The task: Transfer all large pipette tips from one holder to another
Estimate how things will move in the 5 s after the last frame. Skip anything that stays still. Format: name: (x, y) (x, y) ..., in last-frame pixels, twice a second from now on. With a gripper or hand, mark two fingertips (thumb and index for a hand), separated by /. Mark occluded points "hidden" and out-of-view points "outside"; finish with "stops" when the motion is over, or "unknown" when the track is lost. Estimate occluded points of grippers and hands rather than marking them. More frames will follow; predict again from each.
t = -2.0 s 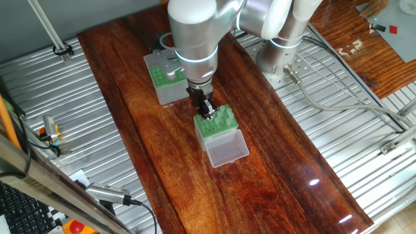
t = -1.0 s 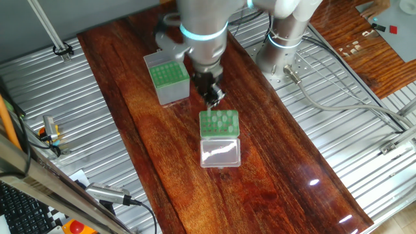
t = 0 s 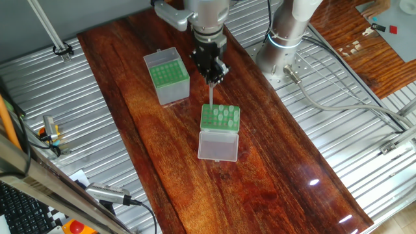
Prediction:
large clear pipette tip: (211, 96) (212, 93) (212, 90) (202, 77) (193, 66) (185, 56) (180, 50) (177, 50) (175, 49) (174, 55) (174, 64)
hand on the left: (369, 19)/(359, 15) (369, 19)/(360, 15) (369, 18)/(360, 16) (374, 19)/(363, 17) (374, 17)/(363, 16) (370, 13)/(361, 14) (369, 12)/(361, 14) (374, 17)/(367, 17) (379, 21)/(373, 21) outside outside
gripper: (212, 84)/(209, 83) (213, 79)/(210, 77) (213, 78)/(210, 77) (200, 64)/(198, 63) (196, 58)/(193, 57) (183, 40)/(180, 39) (178, 37)/(175, 35) (171, 36)/(169, 35) (173, 37)/(171, 36) (172, 40)/(170, 38) (170, 47)/(168, 46)

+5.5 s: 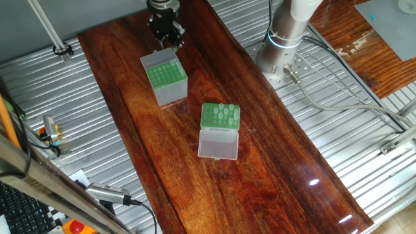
hand on the left: outside outside (376, 18)/(356, 8) (376, 18)/(356, 8) (376, 18)/(356, 9) (376, 19)/(356, 9) (376, 19)/(356, 9) (376, 19)/(356, 9) (375, 16)/(358, 10) (368, 8)/(359, 11) (363, 9)/(356, 11)
gripper: (174, 50)/(166, 47) (179, 58)/(168, 53) (187, 65)/(183, 62) (194, 73)/(193, 73) (207, 86)/(202, 83) (218, 103)/(213, 100) (220, 106)/(215, 103) (217, 111)/(212, 109) stops

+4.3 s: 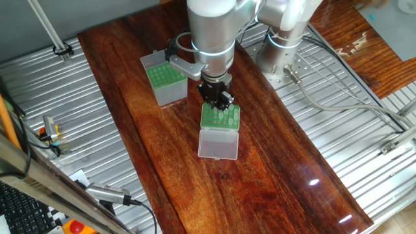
large clear pipette tip: (216, 120) (216, 120) (216, 116) (216, 107) (217, 99) (218, 94) (216, 92) (214, 90) (203, 79) (191, 69) (181, 60)
hand on the left: (369, 6)/(358, 9) (367, 10)/(361, 14) (358, 8)/(348, 6) stops
gripper: (219, 110)/(214, 108) (218, 111)/(214, 108) (217, 106)/(215, 105) (217, 97)/(214, 96) (219, 88)/(216, 87) (222, 81)/(219, 80) (222, 83)/(219, 82) (213, 77)/(210, 76) (203, 69)/(200, 69) (189, 53)/(186, 52) (181, 47)/(179, 46)

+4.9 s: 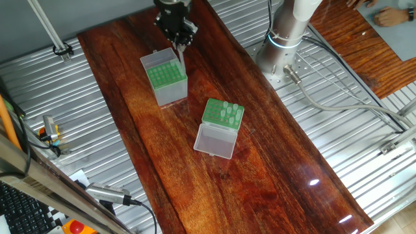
large clear pipette tip: (182, 60) (178, 58) (175, 55) (171, 52) (171, 53) (173, 60) (177, 75) stops
hand on the right: (380, 10)/(374, 18) (379, 9)/(373, 17) (379, 8)/(371, 16) (378, 8)/(370, 16) (373, 10)/(368, 21) (369, 8)/(365, 19) (369, 8)/(365, 19) (368, 8)/(365, 19) (369, 8)/(365, 19) (369, 8)/(365, 19) (375, 11)/(369, 22)
gripper: (181, 48)/(179, 47) (172, 37)/(170, 36) (171, 37)/(168, 36) (170, 40)/(167, 39) (170, 41)/(167, 41) (172, 48)/(169, 47) (175, 53)/(168, 51) (184, 61)/(173, 58) (197, 68)/(188, 64) (206, 79)/(200, 76) (215, 88)/(210, 86)

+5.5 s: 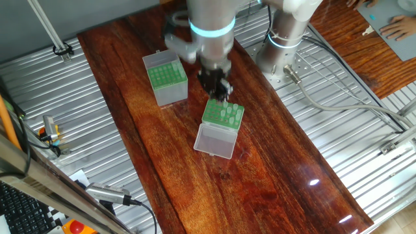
large clear pipette tip: (223, 122) (223, 122) (223, 122) (223, 122) (223, 122) (223, 122) (223, 116) (222, 105) (223, 98) (223, 99) (218, 96)
hand on the left: (356, 8)/(348, 5) (367, 15)/(360, 14) stops
gripper: (217, 104)/(213, 101) (219, 105)/(215, 102) (221, 111)/(217, 108) (223, 113)/(219, 110) (225, 115)/(221, 111) (226, 116)/(221, 112) (224, 110)/(222, 108) (223, 96)/(221, 94) (224, 89)/(221, 87) (224, 90)/(222, 89) (217, 84)/(214, 83)

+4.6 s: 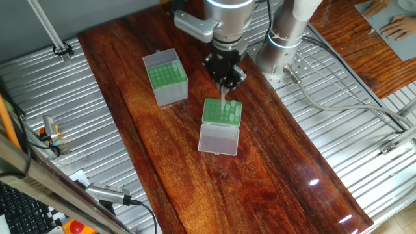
large clear pipette tip: (223, 99) (217, 95) (208, 87) (199, 77) (188, 62) (180, 54) (177, 55) (177, 58) (177, 61) (178, 66) (180, 77)
hand on the left: (369, 18)/(361, 16) (370, 18)/(362, 16) (373, 18)/(363, 16) (376, 18)/(364, 17) (375, 18)/(367, 20) (376, 19)/(368, 20) stops
gripper: (225, 90)/(222, 88) (212, 81)/(210, 80) (208, 77)/(205, 76) (196, 61)/(193, 60) (188, 53)/(186, 52) (177, 40)/(174, 39) (176, 45)/(173, 44) (176, 47)/(173, 46) (176, 50)/(174, 49) (178, 54)/(176, 53) (182, 54)/(172, 51)

